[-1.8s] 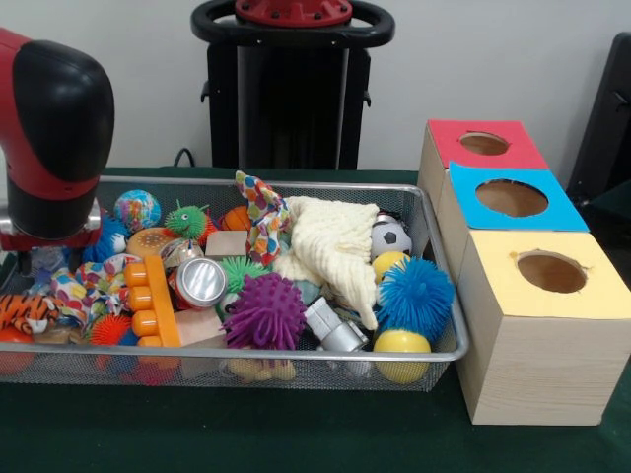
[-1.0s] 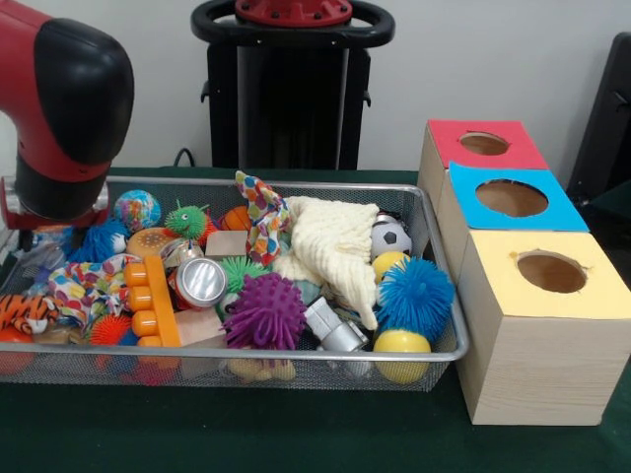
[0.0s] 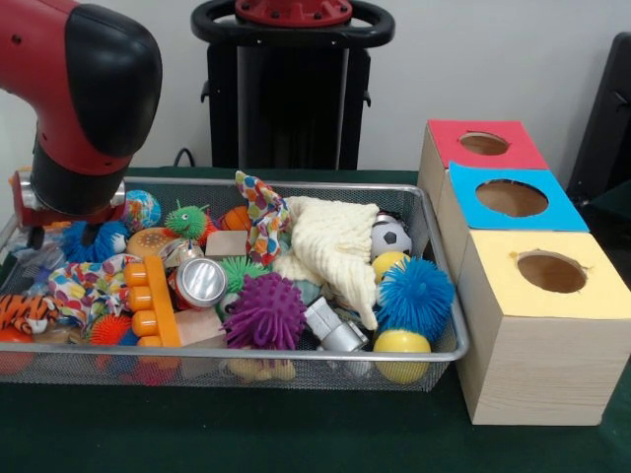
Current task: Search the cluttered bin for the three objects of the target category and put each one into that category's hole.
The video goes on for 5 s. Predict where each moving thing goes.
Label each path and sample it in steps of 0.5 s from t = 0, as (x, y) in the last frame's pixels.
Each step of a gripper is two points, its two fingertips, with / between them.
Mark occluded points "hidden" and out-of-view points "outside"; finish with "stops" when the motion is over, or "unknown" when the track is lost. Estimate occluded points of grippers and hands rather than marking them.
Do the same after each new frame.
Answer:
gripper: (73, 243)/(34, 247) (65, 237)/(26, 241) (41, 219)/(1, 220) (42, 224)/(2, 225) (39, 248)/outside (57, 259)/(18, 261) (70, 264)/(32, 267) (65, 264)/(26, 266) (51, 254)/(11, 255) (49, 240)/(9, 241) (48, 241)/(9, 242)

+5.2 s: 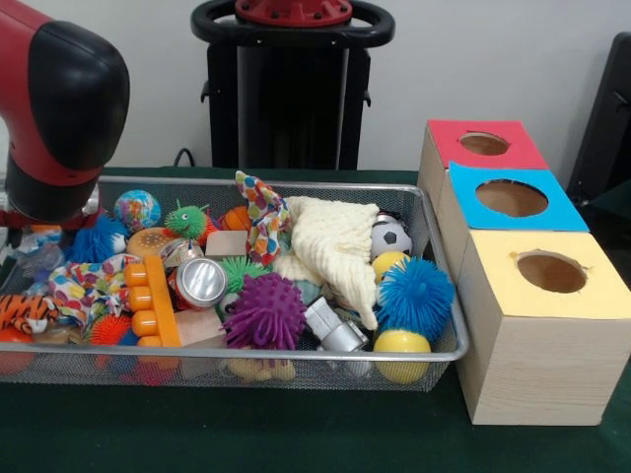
gripper: (51, 245)/(12, 246) (53, 256)/(14, 257) (52, 262)/(13, 263) (57, 252)/(18, 253) (73, 212)/(35, 213) (68, 200)/(30, 200) (35, 230)/outside (50, 270)/(10, 270) (67, 281)/(28, 283) (70, 281)/(32, 283) (78, 259)/(40, 262)

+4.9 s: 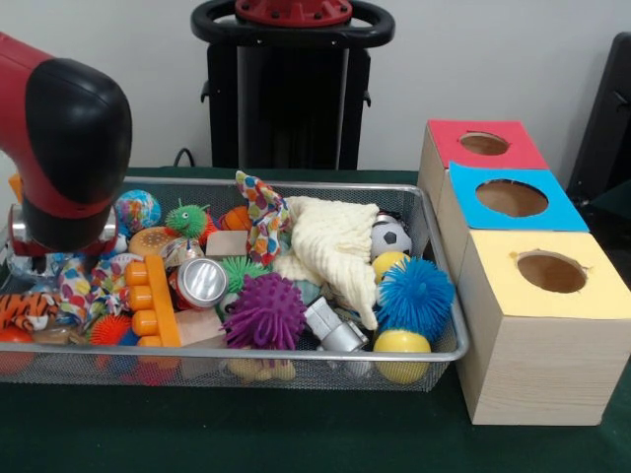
crushed clear plastic bottle: (36, 256) (38, 254) (38, 254) (39, 254) (42, 255) (43, 258) (42, 262) (41, 266) (39, 269) (37, 274) (37, 275)
gripper: (76, 270)/(38, 273) (71, 240)/(33, 242) (59, 230)/(20, 230) (63, 231)/(25, 232) (64, 234)/(27, 236) (63, 238)/(25, 239) (58, 249)/(20, 250) (59, 250)/(21, 251) (59, 250)/(22, 251) (47, 253)/(42, 253) (47, 253)/(42, 254)

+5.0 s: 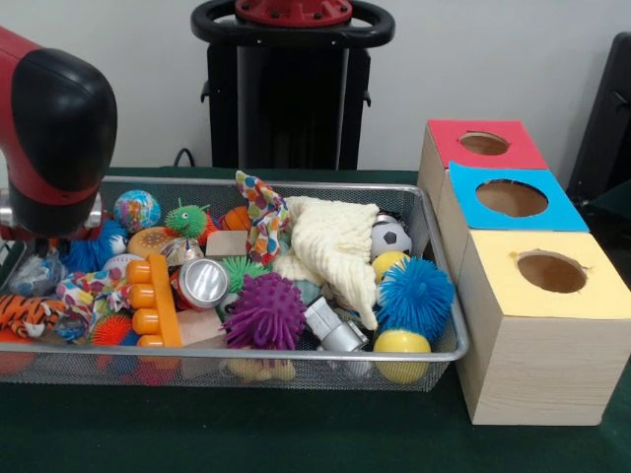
crushed clear plastic bottle: (37, 275) (38, 287) (38, 274) (32, 249) (36, 227) (49, 216) (75, 209) (118, 197) (168, 181) (243, 167) (321, 162)
gripper: (47, 255)/(42, 255) (47, 269)/(42, 270) (46, 252)/(41, 252) (42, 222)/(42, 222) (46, 197)/(46, 197) (60, 189)/(60, 189) (85, 182)/(85, 182) (126, 169)/(126, 169) (180, 151)/(180, 151) (252, 136)/(252, 136) (327, 132)/(327, 132)

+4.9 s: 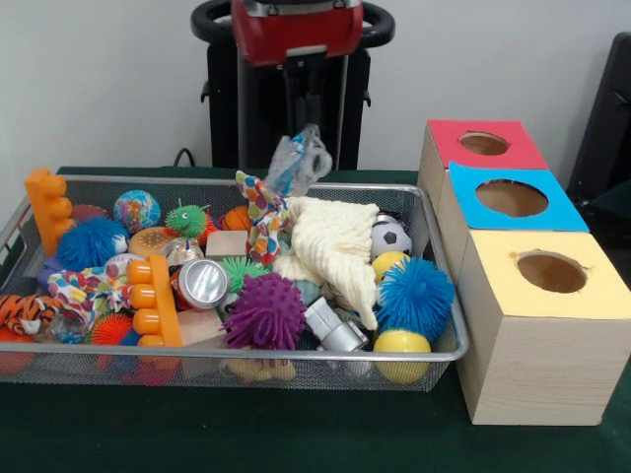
crushed clear plastic bottle: (298, 163) (374, 162) (438, 160) (480, 157) (501, 163) (486, 183) (478, 194) (489, 190) (505, 186) stops
gripper: (298, 132)/(298, 132) (365, 130)/(365, 130) (439, 129)/(439, 129) (491, 129)/(491, 129) (509, 130)/(509, 130) (491, 153)/(491, 153) (482, 168)/(482, 168) (495, 164)/(495, 164) (512, 158)/(512, 158) (512, 163)/(512, 163) (509, 166)/(509, 166)

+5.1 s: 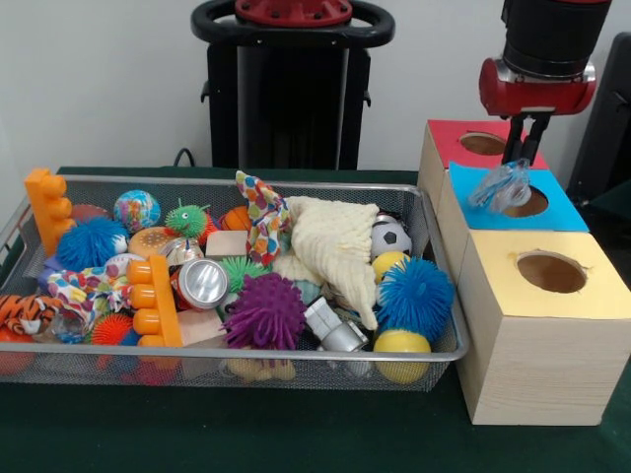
gripper: (509, 166)/(509, 166) (512, 164)/(512, 164) (518, 159)/(518, 159) (516, 165)/(516, 165) (517, 165)/(517, 165) (527, 166)/(506, 165) (533, 168)/(498, 166) (527, 168)/(492, 166) (460, 167)/(426, 161) (374, 182)/(341, 174) (355, 191)/(322, 183)

